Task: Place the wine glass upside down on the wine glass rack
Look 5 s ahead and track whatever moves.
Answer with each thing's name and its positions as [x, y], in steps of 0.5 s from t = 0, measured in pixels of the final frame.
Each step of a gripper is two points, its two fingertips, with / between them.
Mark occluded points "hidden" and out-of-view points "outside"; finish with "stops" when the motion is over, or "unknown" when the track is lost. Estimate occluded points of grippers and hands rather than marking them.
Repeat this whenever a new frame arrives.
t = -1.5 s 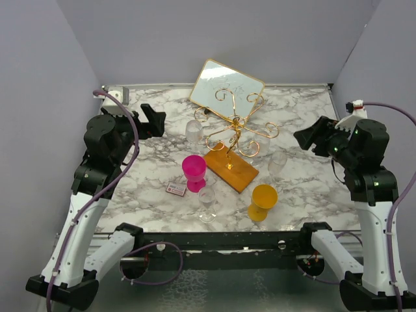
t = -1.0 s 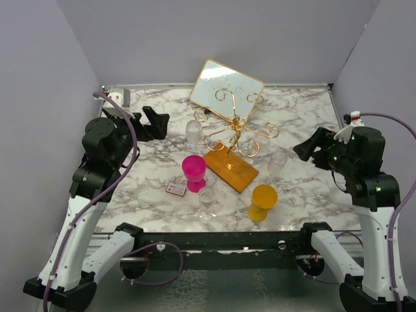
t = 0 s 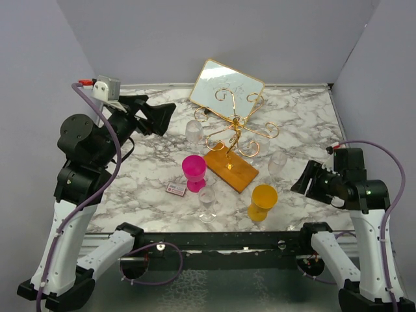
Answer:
clear champagne flute: [275, 168] [275, 168] [275, 168] [275, 168] [277, 167] [284, 160] [300, 140] [297, 103] [273, 77] [258, 73] [253, 73]
robot's left gripper: [150, 96]/[175, 103] [154, 94]/[178, 102] [154, 94]/[178, 102] [155, 94]/[179, 100] [155, 93]/[179, 100] [154, 93]/[178, 99] [156, 88]/[180, 93] [178, 83]/[195, 84] [232, 86]/[242, 79] [243, 62]/[247, 50] [239, 67]/[244, 54]
robot's right gripper: [293, 189]/[306, 195] [291, 167]/[303, 171] [290, 155]/[302, 158] [286, 158]/[296, 161] [284, 162]/[289, 163] [296, 157]/[298, 157] [315, 141]/[317, 142] [320, 103]/[322, 104] [299, 84]/[301, 85] [282, 78]/[283, 78] [278, 79]/[279, 79]

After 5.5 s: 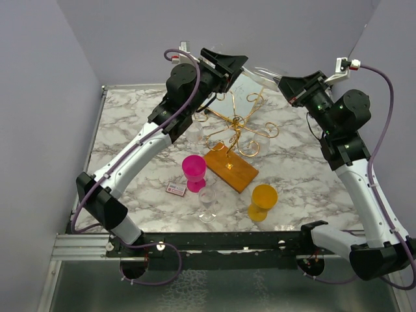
clear champagne flute: [251, 72] [251, 69] [233, 63] [222, 54] [227, 58] [235, 64] [238, 64] [239, 66] [245, 68] [245, 88] [247, 104]
robot's left gripper: [241, 68]/[245, 57] [244, 54]/[244, 51] [230, 48]/[231, 46] [222, 41]/[224, 42] [231, 47]/[234, 49] [238, 57]/[240, 60] [241, 58]/[243, 61] [242, 56]/[248, 64] [229, 47]/[246, 69] [212, 59]/[233, 74] [201, 68]/[223, 76]
robot's right gripper: [276, 77]/[277, 77] [275, 79]/[276, 79] [281, 95]/[289, 96] [270, 89]/[281, 90] [266, 67]/[271, 72] [258, 52]/[261, 60] [252, 44]/[253, 50] [249, 52]/[249, 53] [254, 50]/[255, 51] [251, 76]/[252, 77] [246, 99]/[247, 100]

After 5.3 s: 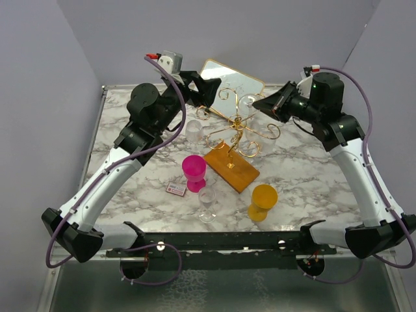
clear champagne flute: [248, 114] [256, 114] [257, 114] [264, 112] [264, 106] [259, 106] [256, 108] stops
clear wine glass: [262, 147] [281, 152] [306, 164] [313, 169] stops
robot's left gripper: [198, 72]/[220, 79] [197, 73]/[219, 79] [196, 74]/[218, 80] [196, 74]/[217, 80] [195, 75]/[217, 81] [194, 75]/[216, 80] [194, 75]/[215, 80] [192, 74]/[214, 80] [190, 74]/[212, 80] [185, 75]/[208, 82] [180, 78]/[204, 86]
robot's right gripper: [255, 105]/[255, 106] [259, 102]/[260, 103] [259, 103]/[260, 104] [270, 100]/[271, 101] [269, 92]/[269, 93] [258, 92]/[259, 93] [257, 90]/[261, 93] [258, 87]/[267, 94] [262, 85]/[273, 92] [289, 87]/[302, 94] [324, 133]/[337, 145]

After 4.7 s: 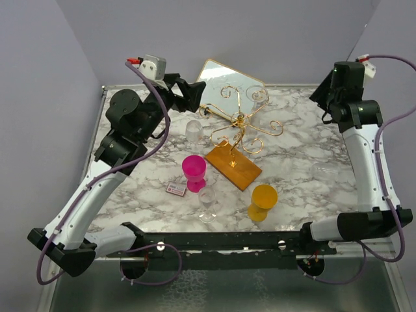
clear wine glass: [313, 170] [313, 170] [313, 170] [313, 170] [313, 170] [314, 169] [316, 167] [321, 149] [327, 116] [312, 105] [300, 104]
robot's left gripper: [180, 74]/[204, 82] [180, 79]/[204, 87] [180, 79]/[203, 88] [181, 79]/[205, 88] [180, 76]/[204, 85] [180, 75]/[204, 84] [179, 71]/[204, 80] [195, 68]/[216, 78] [237, 70]/[252, 78] [276, 76]/[289, 80] [278, 87]/[293, 88]
robot's right gripper: [317, 95]/[331, 105] [323, 152]/[333, 166] [310, 166]/[314, 179] [306, 167]/[309, 179] [304, 163]/[305, 173] [304, 167]/[305, 171] [307, 166]/[307, 168] [306, 147]/[308, 149] [318, 123]/[320, 124] [306, 114]/[309, 113] [301, 105]/[303, 103]

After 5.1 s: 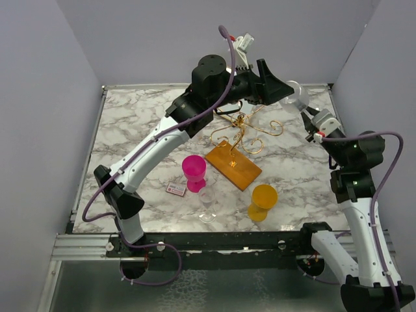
clear wine glass: [299, 103] [292, 105] [287, 103] [281, 83] [270, 56] [267, 49] [270, 44] [274, 42] [272, 40] [270, 41] [273, 46]
robot's left gripper: [278, 87]/[292, 89] [273, 92]/[279, 93] [267, 93]/[269, 93] [264, 81]/[265, 81] [237, 46]/[238, 47] [237, 47]/[239, 47] [236, 41]/[238, 42] [245, 42]/[247, 42] [242, 39]/[244, 39] [242, 43]/[243, 43] [246, 49]/[247, 49]
robot's right gripper: [298, 104]/[301, 102] [292, 107]/[294, 105] [292, 105]/[294, 102] [289, 107]/[301, 93] [287, 93]/[299, 83] [272, 74]/[273, 76] [282, 61]/[279, 66] [280, 42]/[277, 52] [284, 41]/[280, 48] [284, 32]/[278, 41] [280, 33]/[279, 35]

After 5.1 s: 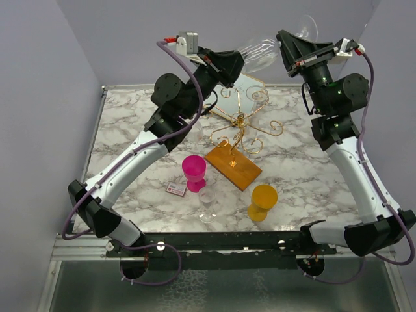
clear wine glass: [273, 47] [276, 46] [269, 49] [264, 54] [261, 58] [256, 57] [247, 54] [215, 54] [209, 74] [215, 92] [220, 105]
robot's left gripper: [245, 50]/[248, 51] [215, 56]/[230, 60] [220, 39]/[236, 45] [249, 41]/[262, 43] [252, 48]/[262, 47] [258, 50]/[258, 50] [248, 44]/[249, 44] [207, 40]/[207, 40] [207, 76]/[208, 76] [214, 89]/[214, 89] [225, 92]/[225, 91]
robot's right gripper: [280, 33]/[280, 34] [283, 28]/[283, 28] [263, 39]/[264, 38] [255, 49]/[257, 46] [251, 52]/[252, 49] [248, 55]/[250, 52] [246, 68]/[254, 50] [260, 89]/[269, 74] [272, 101]/[281, 88] [275, 101]/[282, 93] [281, 104]/[287, 101]

